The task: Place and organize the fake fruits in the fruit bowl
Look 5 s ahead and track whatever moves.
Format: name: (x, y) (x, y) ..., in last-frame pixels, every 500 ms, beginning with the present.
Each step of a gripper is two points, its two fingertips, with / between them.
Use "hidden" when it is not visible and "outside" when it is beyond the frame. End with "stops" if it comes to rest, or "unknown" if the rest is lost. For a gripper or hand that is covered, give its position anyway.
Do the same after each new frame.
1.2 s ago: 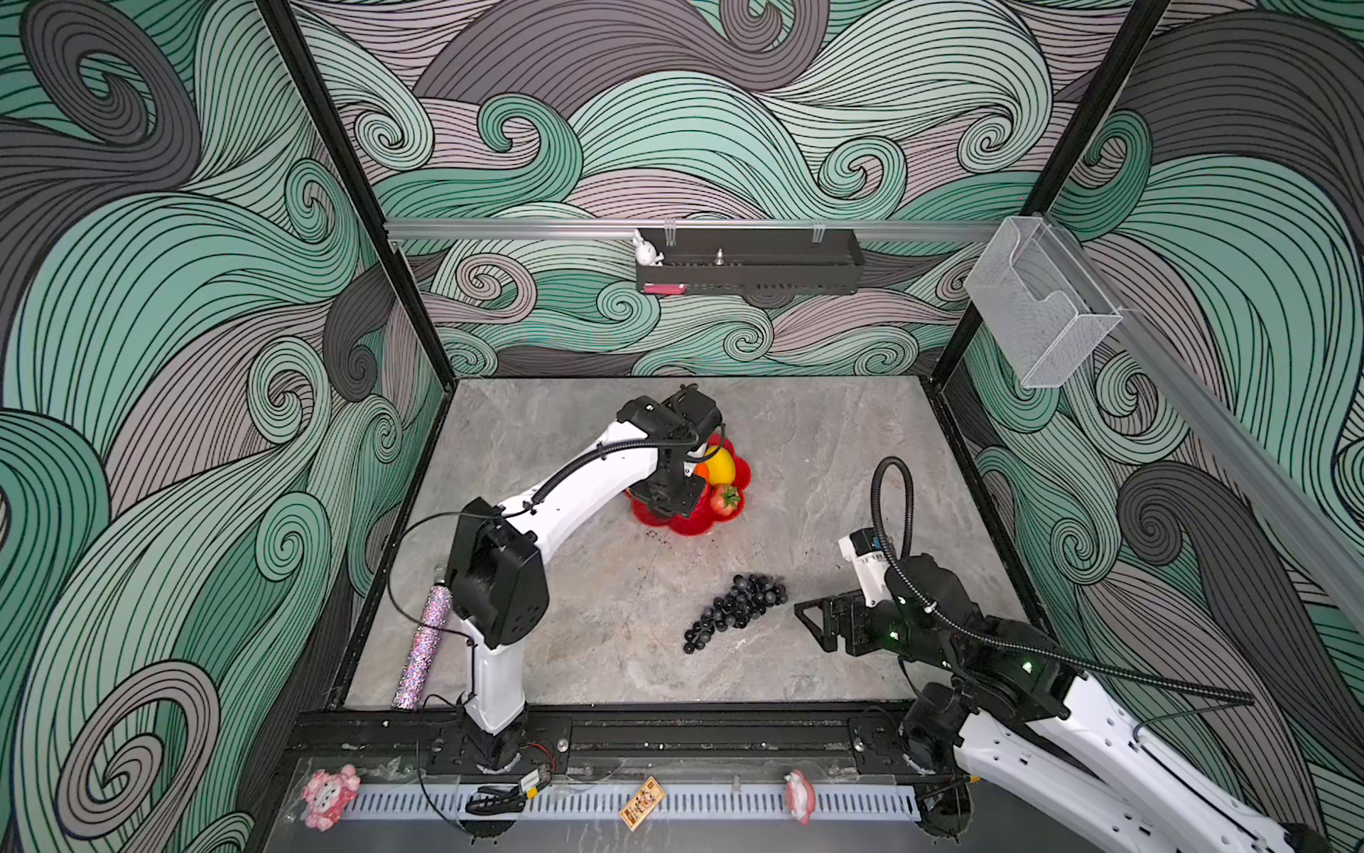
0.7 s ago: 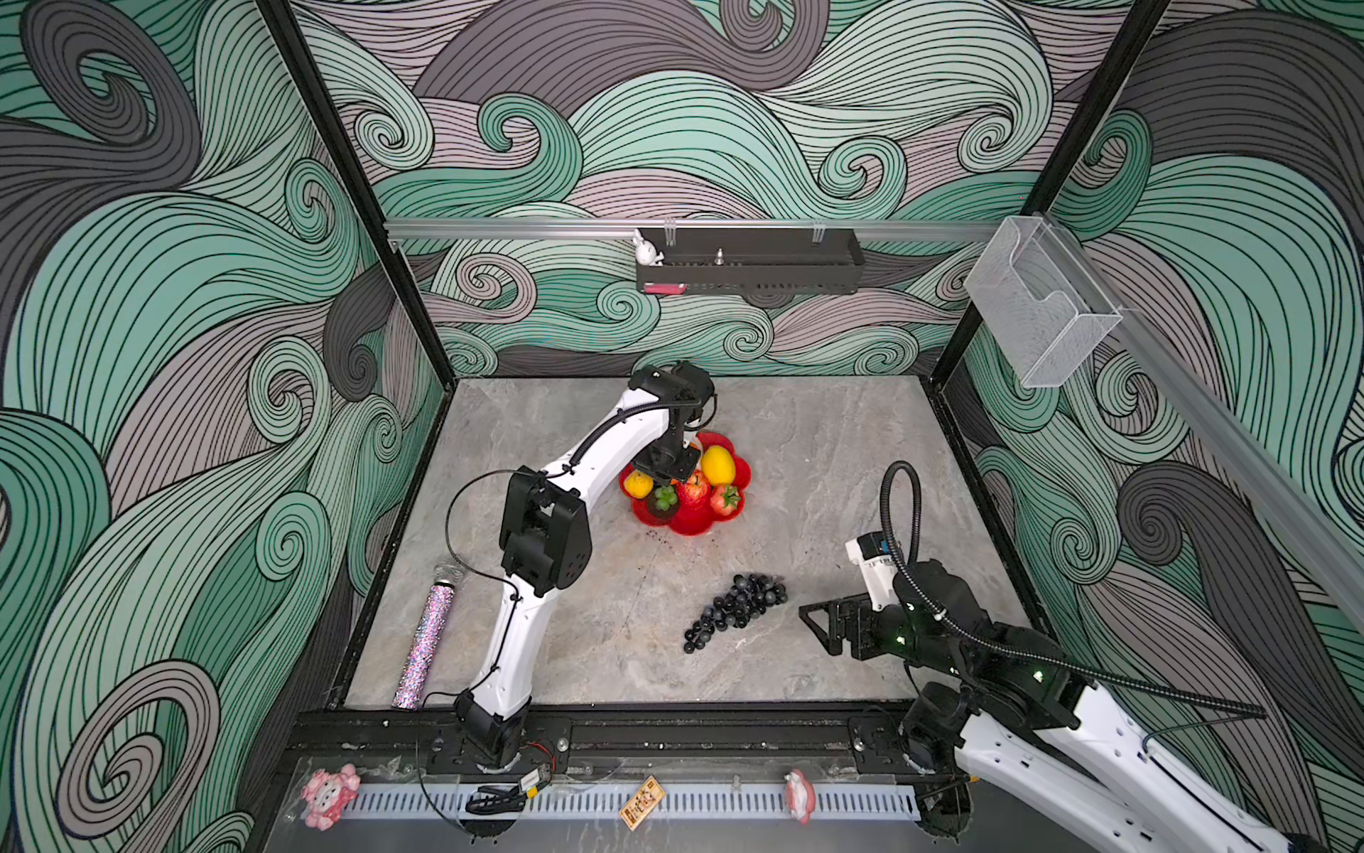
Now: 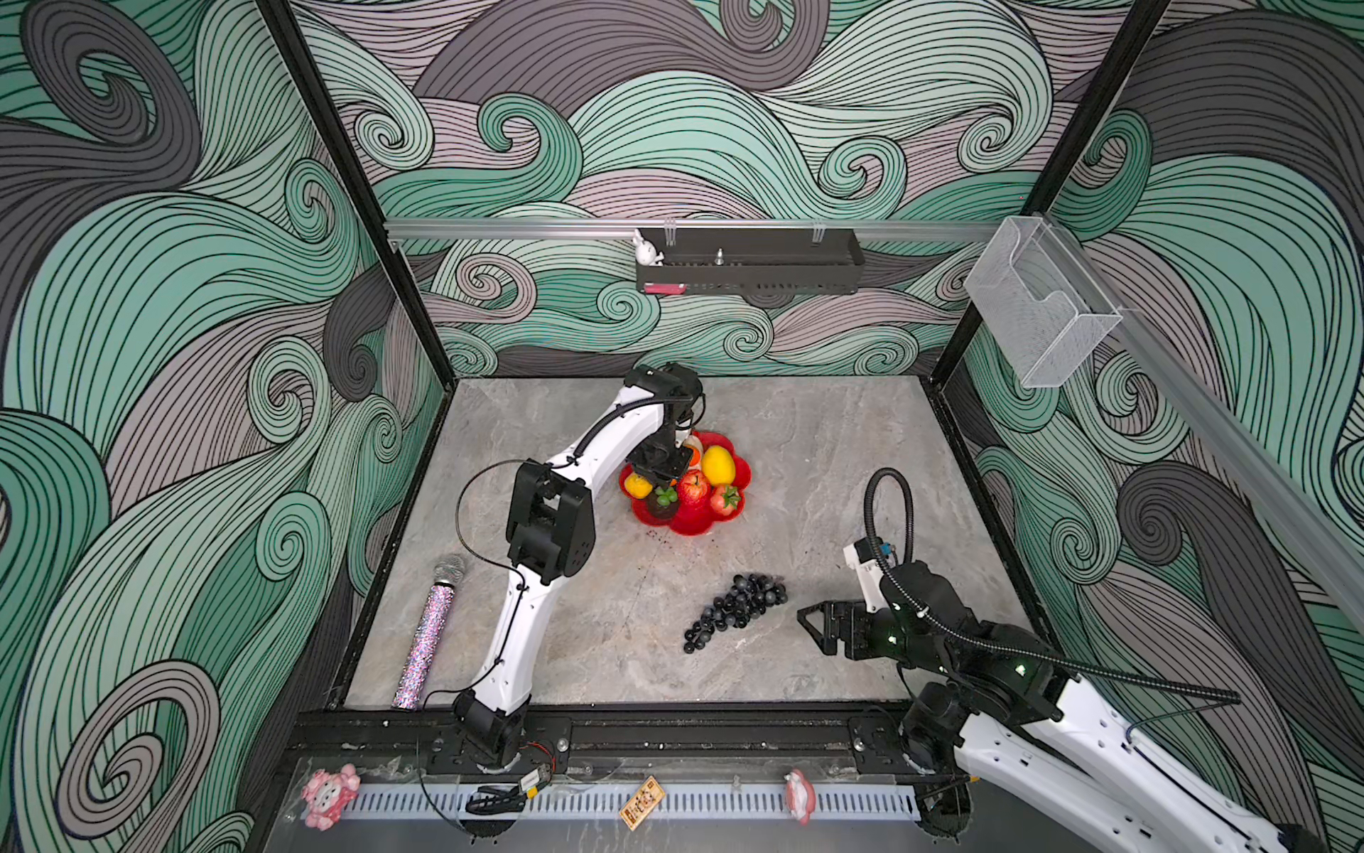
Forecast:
bunch of dark grapes: (735, 608) (735, 608) (735, 608) (737, 610) (737, 608) (737, 608) (737, 608) (739, 605) (758, 568) (757, 528) (726, 493)
robot's left gripper: (655, 483)/(667, 488) (623, 496)/(657, 502) (586, 560)/(628, 566) (587, 559)/(629, 564) (592, 558)/(633, 563) (590, 557)/(632, 562) (590, 557)/(632, 562) (590, 557)/(632, 562) (573, 550)/(619, 557) (540, 541)/(595, 552) (539, 544)/(594, 555)
robot's right gripper: (799, 616)/(842, 613) (793, 596)/(838, 596) (771, 565)/(811, 564) (774, 595)/(804, 591) (784, 585)/(809, 585) (775, 564)/(792, 569) (775, 579)/(790, 585) (778, 580)/(780, 581) (776, 548)/(777, 548) (765, 492)/(766, 492) (727, 452)/(728, 452)

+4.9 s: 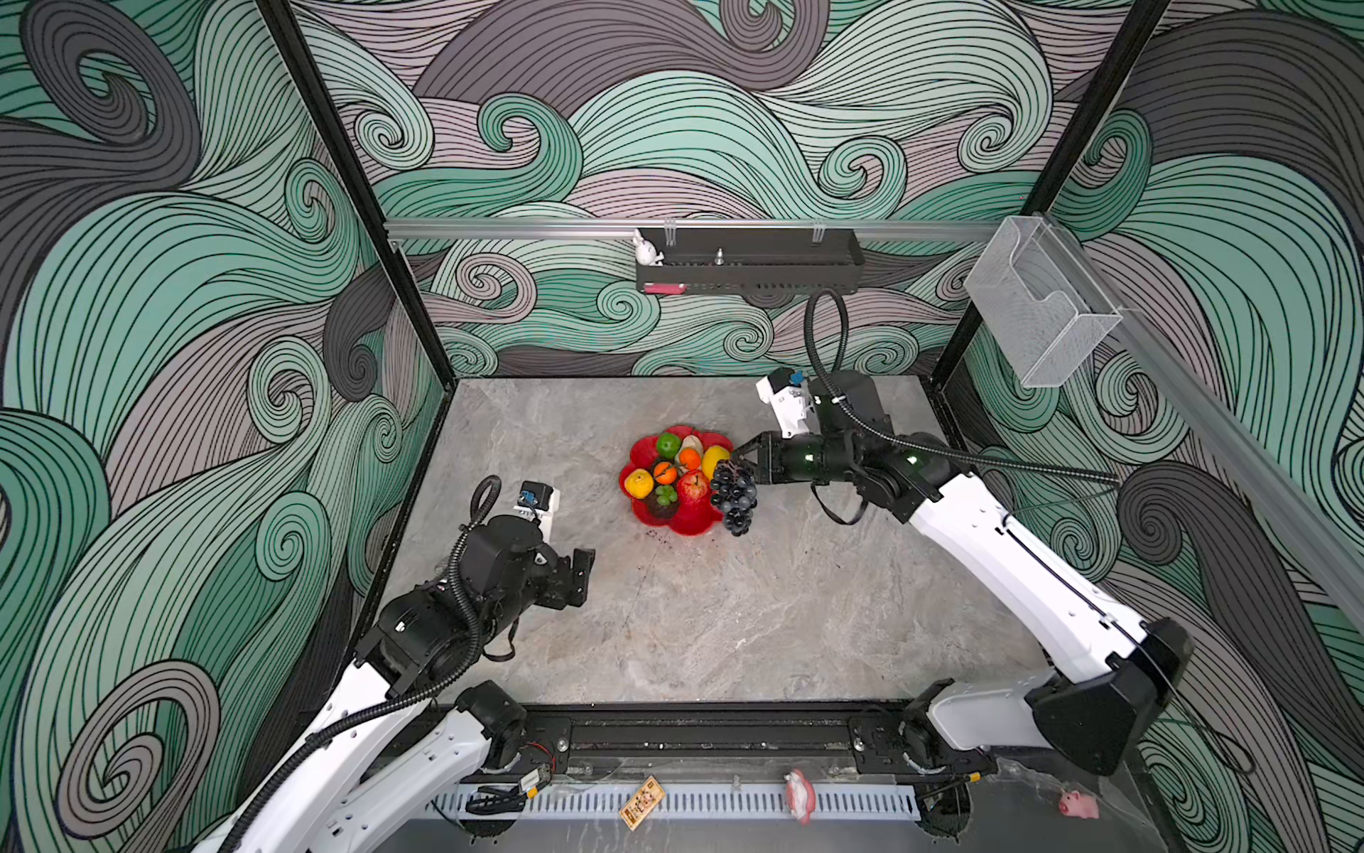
bunch of dark grapes: (733, 493) (697, 496) (686, 501) (696, 506) stops
robot's left gripper: (539, 544)/(594, 555) (539, 544)/(594, 555) (539, 544)/(595, 555) (539, 544)/(595, 555) (541, 544)/(596, 555) (540, 543)/(598, 551) (519, 504)/(576, 501) (495, 498)/(548, 495) (510, 482)/(562, 483) (496, 504)/(545, 499) unknown
robot's right gripper: (733, 456)/(735, 456) (698, 452)/(700, 452) (677, 474)/(678, 474) (709, 479)/(710, 479) (707, 473)/(721, 473) (729, 451)/(757, 453) (829, 477)/(886, 477) (845, 502)/(899, 500) (849, 489)/(901, 491) (847, 488)/(899, 491) unknown

